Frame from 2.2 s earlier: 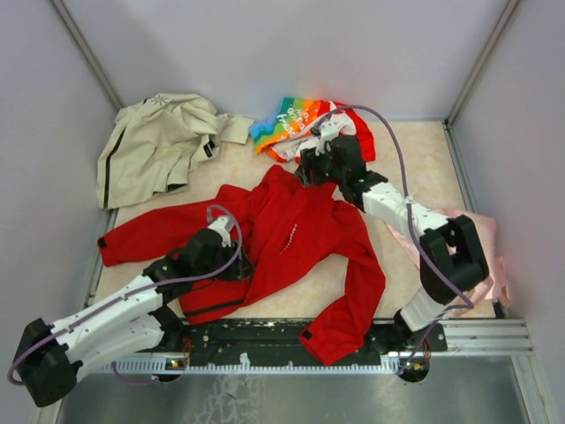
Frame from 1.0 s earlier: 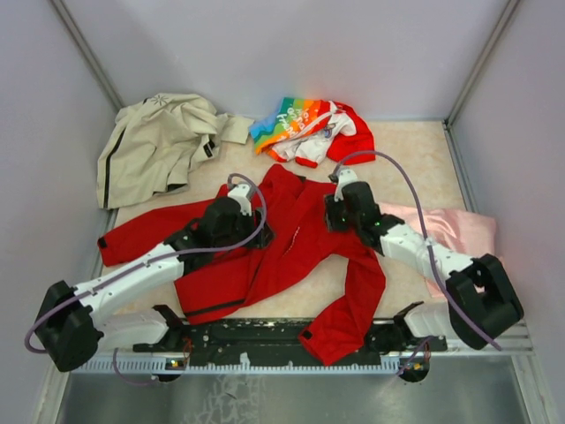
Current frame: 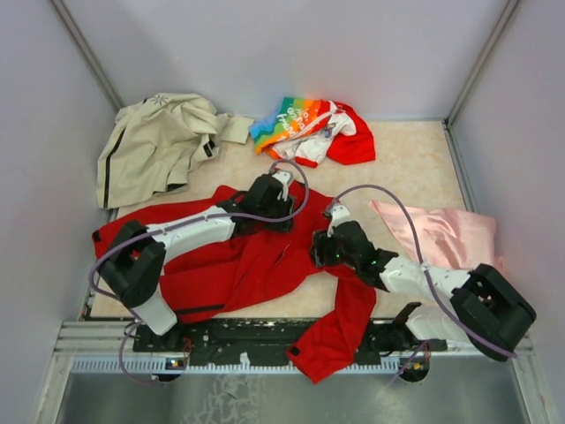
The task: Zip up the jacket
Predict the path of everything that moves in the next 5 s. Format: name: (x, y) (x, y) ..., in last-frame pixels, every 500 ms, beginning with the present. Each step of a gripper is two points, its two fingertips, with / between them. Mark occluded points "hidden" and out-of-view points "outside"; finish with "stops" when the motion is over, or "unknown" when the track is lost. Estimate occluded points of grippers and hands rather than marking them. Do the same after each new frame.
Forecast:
robot's left gripper: (281, 220)/(293, 224) (266, 207)/(282, 211) (268, 211)/(280, 214) (272, 216)/(272, 216) (265, 203)/(265, 203) (256, 196)/(264, 196) (277, 201)/(286, 203) (291, 208)/(296, 209) (301, 225)/(301, 225) (300, 237)/(301, 237) (307, 240)/(307, 241)
robot's right gripper: (309, 252)/(323, 248) (306, 210)/(320, 203) (306, 212)/(317, 205) (306, 215)/(307, 214) (310, 220)/(310, 220) (318, 238)/(324, 234) (320, 240)/(332, 236) (321, 237)/(333, 232) (325, 231)/(339, 228) (313, 202)/(330, 203) (309, 212)/(325, 214)

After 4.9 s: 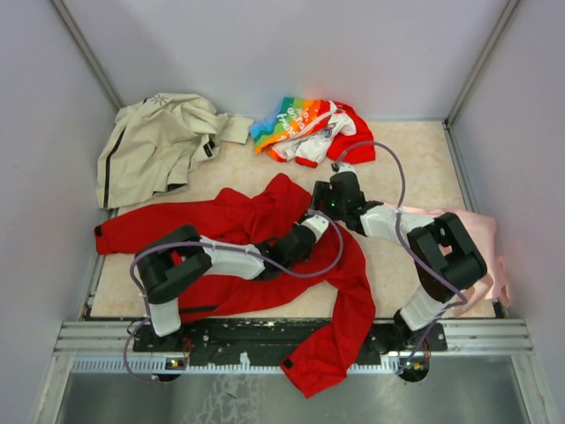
red jacket: (263, 260) (263, 261) (262, 266) (262, 266) (262, 267) (260, 269) (260, 269) (256, 267) stops
robot's left gripper: (306, 240)/(306, 240) (307, 241)/(309, 242) (292, 224)/(308, 232) (278, 240)/(298, 247) (283, 246)/(295, 248) (287, 246)/(287, 246) (282, 230)/(282, 230) (274, 229)/(274, 229) (274, 230)/(274, 230) stops
robot's right gripper: (308, 209)/(325, 211) (324, 223)/(325, 223) (326, 231)/(326, 231) (325, 230)/(325, 230) (324, 230)/(324, 230) (323, 230)/(323, 230) (324, 222)/(325, 222) (323, 209)/(331, 206) (284, 202)/(292, 199) (276, 212)/(285, 207) (285, 234)/(295, 228)

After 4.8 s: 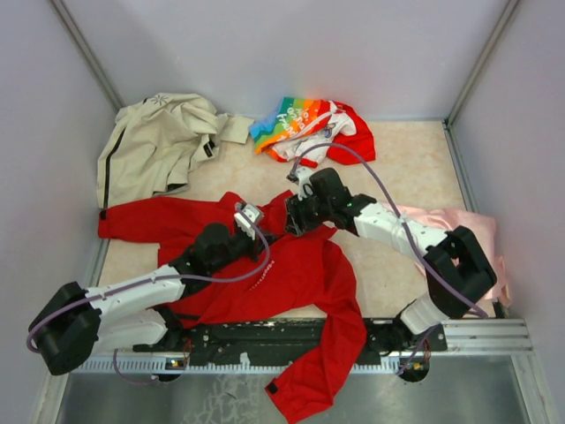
robot's left gripper: (273, 233)/(273, 233) (271, 234)/(271, 234) (272, 233)/(272, 233) (274, 232)/(274, 232) (265, 222)/(269, 222) (268, 225)/(275, 226) (268, 224)/(274, 222) (274, 229)/(275, 228) (269, 228)/(269, 228) (276, 237)/(276, 237) (276, 238)/(276, 238)
robot's right gripper: (285, 231)/(294, 225) (285, 242)/(293, 234) (292, 247)/(299, 240) (292, 242)/(292, 242) (288, 224)/(288, 224) (284, 218)/(284, 218) (281, 223)/(281, 223) (277, 225)/(277, 225) (279, 229)/(282, 225) (279, 215)/(283, 210) (272, 222)/(277, 218)

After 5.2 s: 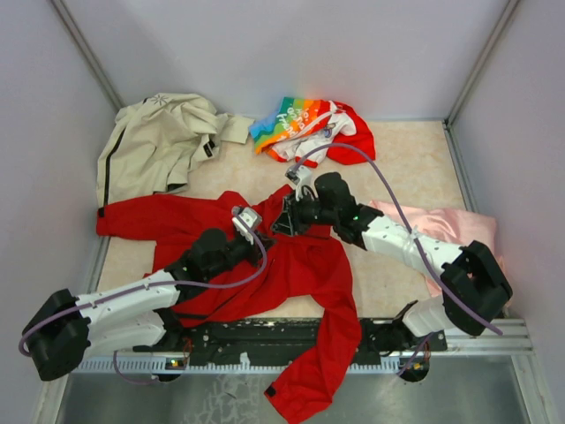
red jacket: (252, 264) (252, 264) (252, 264) (252, 264) (252, 264) (253, 265) (254, 268) (259, 258) (271, 224) (282, 194) (275, 219)
robot's left gripper: (276, 239)/(276, 239) (276, 239)/(276, 239) (276, 239)/(276, 239) (276, 239)/(276, 239) (273, 239)/(279, 244) (275, 247)/(275, 247) (270, 258)/(270, 258) (270, 241)/(270, 241) (288, 153)/(288, 153) (290, 136)/(291, 136) (270, 187)/(288, 192)
robot's right gripper: (271, 228)/(274, 226) (271, 228)/(273, 227) (272, 227)/(274, 225) (274, 231)/(276, 230) (276, 229)/(276, 229) (282, 224)/(282, 224) (303, 208)/(303, 208) (316, 189)/(316, 189) (352, 121)/(352, 121) (363, 112)/(363, 112) (371, 188)/(379, 190)

